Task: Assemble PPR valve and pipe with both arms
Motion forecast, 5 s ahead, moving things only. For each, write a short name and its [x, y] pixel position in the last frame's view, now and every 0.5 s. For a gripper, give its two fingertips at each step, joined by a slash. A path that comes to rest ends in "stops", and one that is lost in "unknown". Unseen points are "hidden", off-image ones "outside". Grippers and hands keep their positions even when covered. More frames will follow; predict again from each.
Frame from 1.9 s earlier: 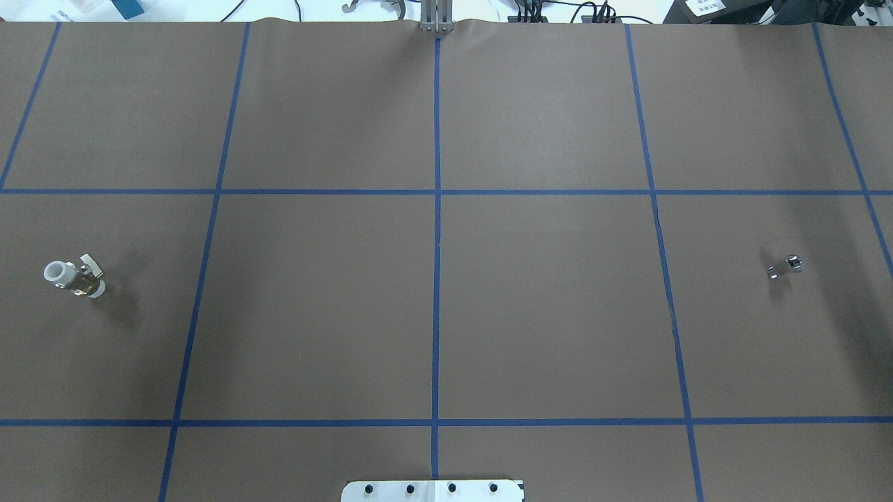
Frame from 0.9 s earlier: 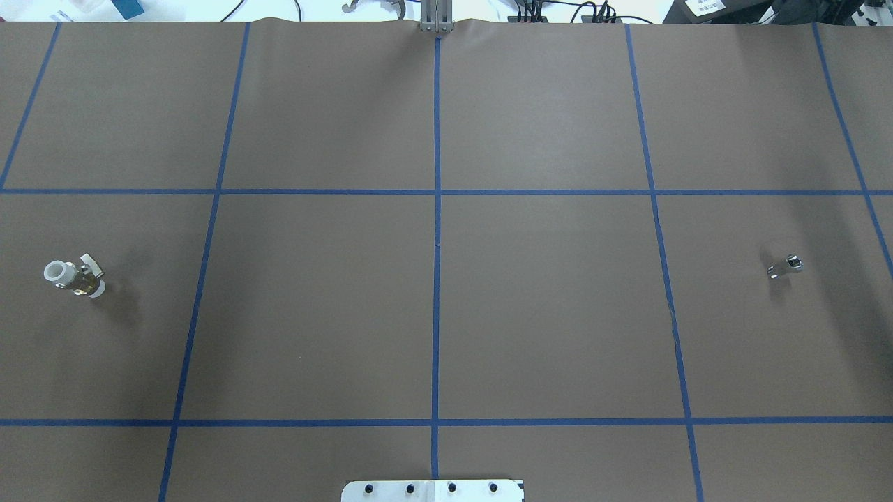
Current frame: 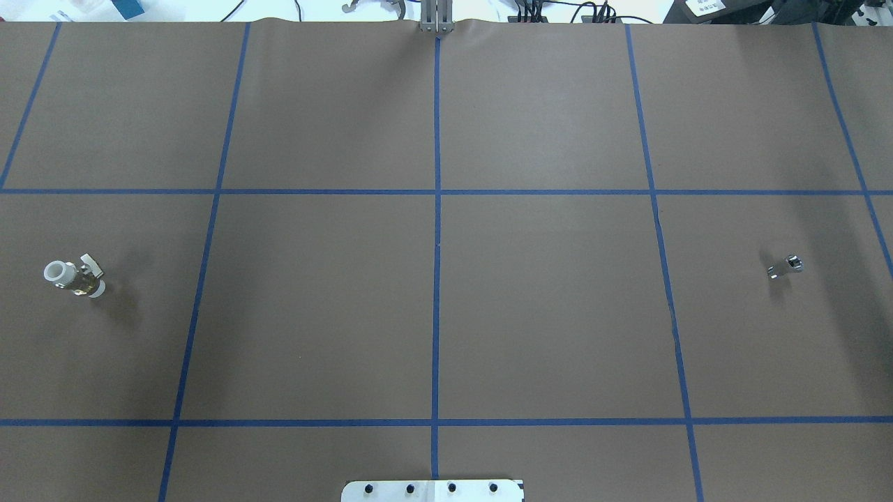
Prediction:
white and brass PPR valve: [75, 278] [75, 278] [75, 278] [75, 278] [75, 278] [75, 278] [75, 278] [75, 278] [75, 278] [138, 254] [210, 226]
robot's left gripper: outside outside outside outside outside/[43, 241] [14, 259]/[69, 265] [23, 264]/[76, 269] [34, 266]/[84, 272] [47, 269]/[81, 273] [64, 268]/[84, 270] [160, 212]/[181, 211]

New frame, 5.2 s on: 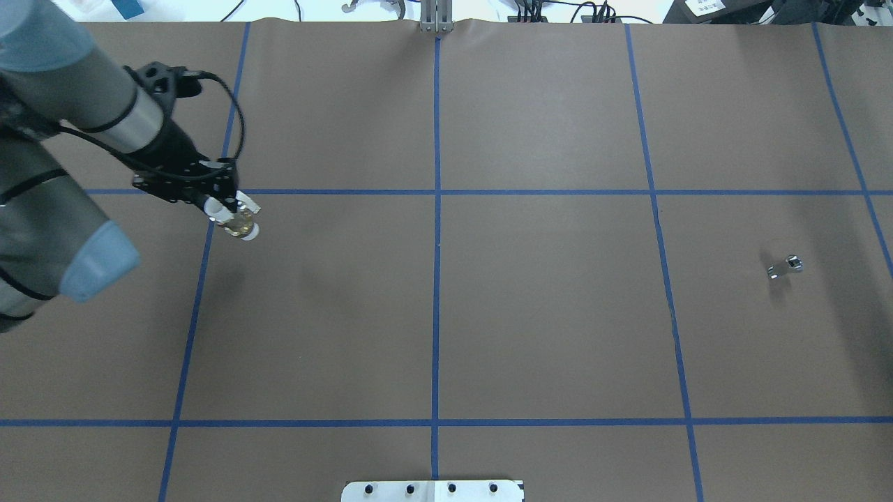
white and brass PPR valve: [233, 218] [355, 217] [436, 221] [438, 224] stops
robot's left gripper: [212, 208]/[234, 207] [369, 206]/[392, 204] [423, 215]/[444, 214] [425, 217]/[446, 216] [424, 215]/[445, 214] [424, 218]/[445, 217] [425, 220]/[446, 219] [424, 221]/[445, 220] [417, 224]/[452, 223] [406, 219]/[449, 217] [313, 213]/[357, 213]
robot's right gripper: outside outside outside outside outside outside outside outside outside outside [793, 213]/[836, 211]

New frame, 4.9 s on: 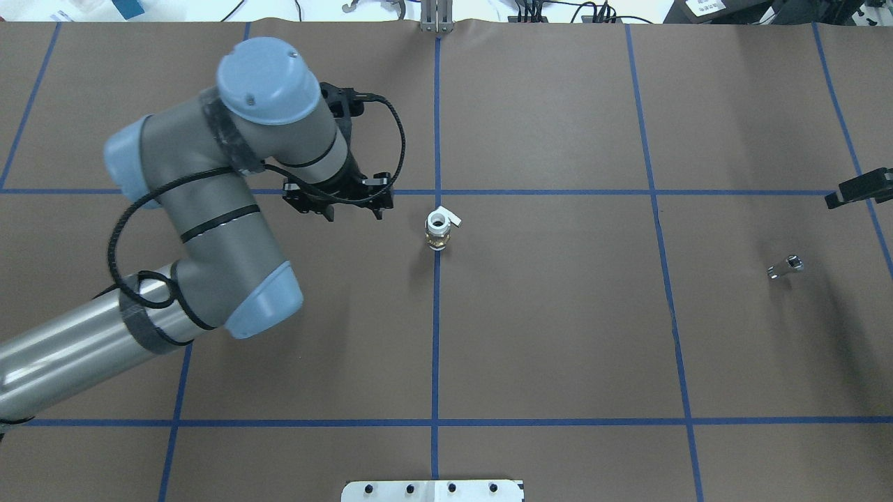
small chrome pipe fitting: [784, 266] [784, 266] [784, 266] [784, 266] [784, 266] [784, 266] [784, 266] [782, 267] [734, 254] [622, 219] [510, 184]
robot's left gripper: [335, 215]/[379, 213] [290, 210]/[334, 211] [287, 210]/[332, 211] [288, 213]/[334, 214] [288, 213]/[334, 215] [287, 213]/[333, 215] [287, 212]/[333, 214] [287, 212]/[333, 213] [287, 210]/[333, 211] [259, 210]/[306, 213] [189, 207]/[235, 215]
robot's right gripper: [819, 207]/[862, 202] [745, 241]/[789, 240] [750, 259]/[790, 259] [756, 264]/[794, 263] [763, 268]/[800, 268] [767, 266]/[795, 266] [767, 266]/[794, 266] [772, 267]/[790, 267] [763, 258]/[777, 258] [672, 184]/[688, 186] [505, 171]/[522, 175]

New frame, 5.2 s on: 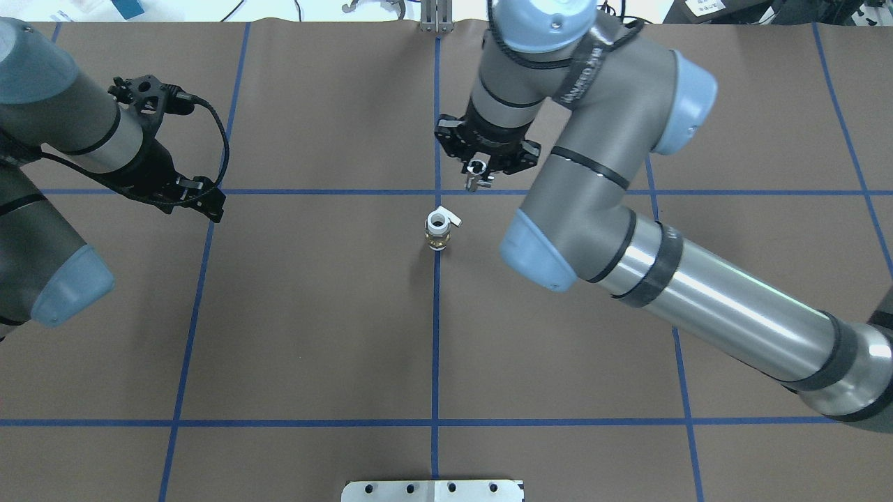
small chrome pipe fitting: [476, 173] [430, 184] [430, 190] [434, 195] [438, 199] [440, 201] [441, 202] [442, 204] [440, 207] stops
robot's right gripper: [463, 172]/[480, 177] [414, 184]/[431, 189] [417, 189]/[434, 194] [426, 194]/[442, 199] [428, 196]/[444, 201] [431, 197]/[447, 202] [430, 198]/[446, 203] [431, 201]/[448, 206] [427, 205]/[444, 210] stops

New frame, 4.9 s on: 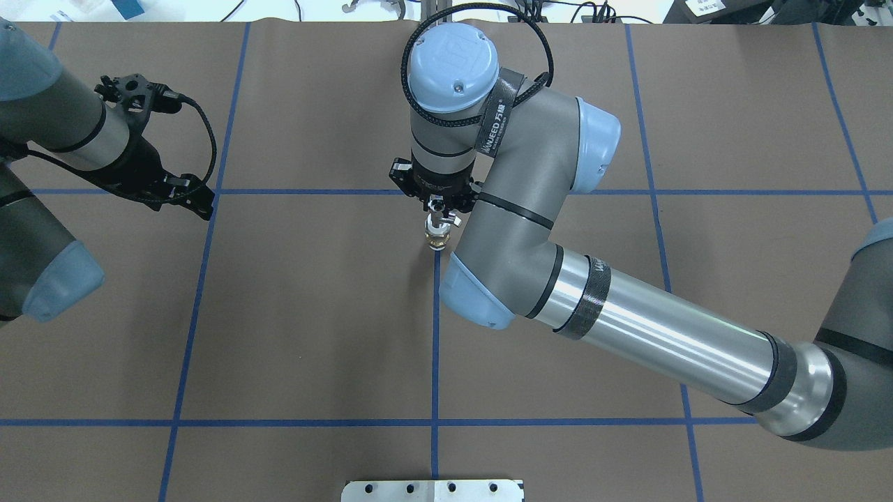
robot's left gripper: [162, 205]/[208, 214] [162, 205]/[208, 214] [161, 205]/[207, 214] [161, 205]/[207, 214] [161, 205]/[207, 214] [161, 205]/[207, 214] [162, 204]/[208, 213] [151, 193]/[199, 202] [50, 160]/[105, 174] outside outside
robot's right gripper: [427, 209]/[443, 214] [427, 210]/[444, 215] [429, 210]/[445, 215] [429, 213]/[444, 217] [427, 214]/[444, 219] [416, 209]/[457, 221] [414, 193]/[469, 209] [522, 176]/[580, 186] [676, 177]/[730, 179] [815, 176]/[863, 179] [875, 180]/outside

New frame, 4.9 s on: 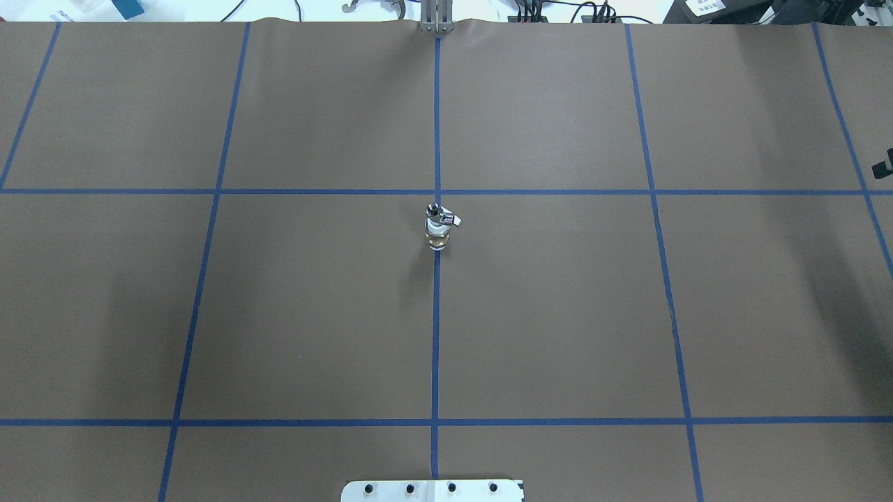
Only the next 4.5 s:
robot's right gripper: [867, 179]/outside [892, 171]/outside outside outside outside outside outside stops

